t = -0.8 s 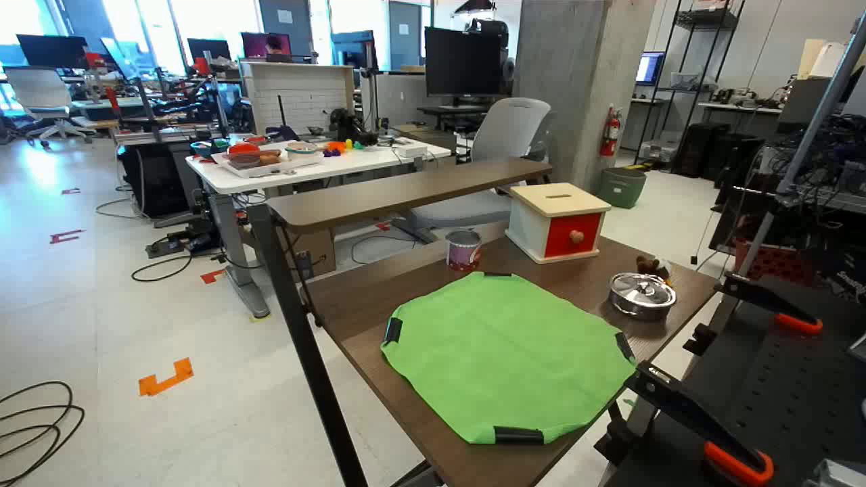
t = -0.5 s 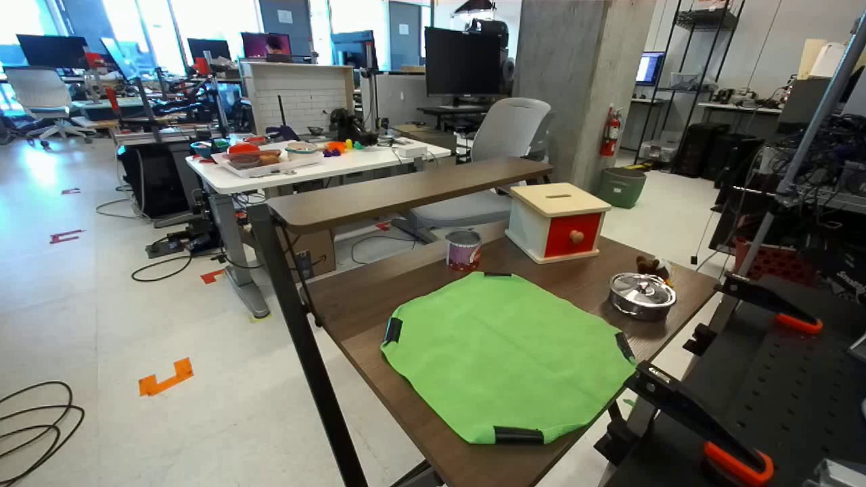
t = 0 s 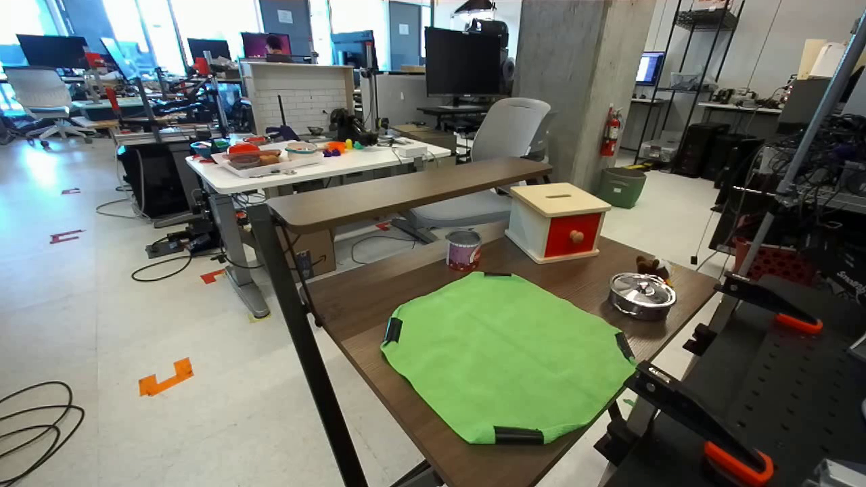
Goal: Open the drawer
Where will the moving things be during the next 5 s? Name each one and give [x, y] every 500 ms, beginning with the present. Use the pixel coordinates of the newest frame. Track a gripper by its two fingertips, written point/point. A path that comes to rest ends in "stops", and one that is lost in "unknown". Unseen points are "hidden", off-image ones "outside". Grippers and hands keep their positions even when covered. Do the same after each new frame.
gripper: outside outside outside [770, 124]/[750, 145] [687, 183]/[650, 201] [648, 208]/[605, 219] [622, 227]/[578, 232] [608, 236]/[565, 242] [608, 233]/[567, 240] [597, 241]/[574, 246] [586, 244]/[574, 246]

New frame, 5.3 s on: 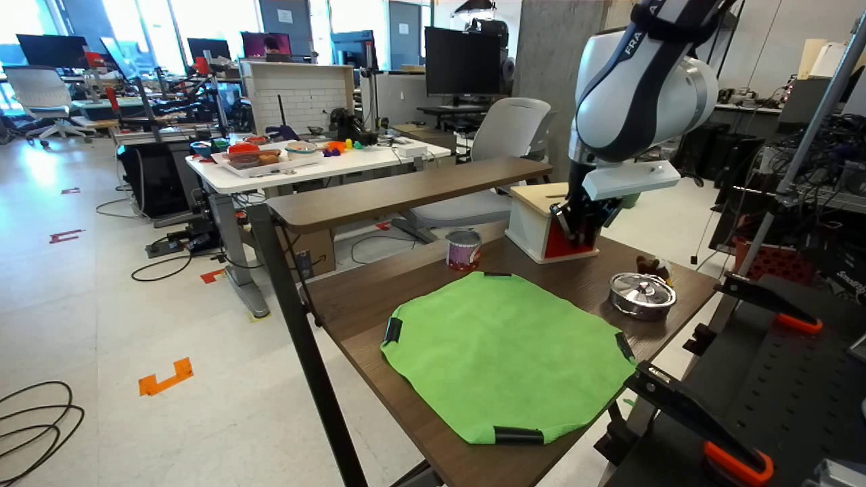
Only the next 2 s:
red wooden drawer: [560, 227] [568, 235] [578, 245] stops
gripper: [587, 244]/[575, 247] [597, 252]/[586, 255] [609, 262]/[598, 266] [617, 279]/[593, 290] [626, 282]/[590, 301]

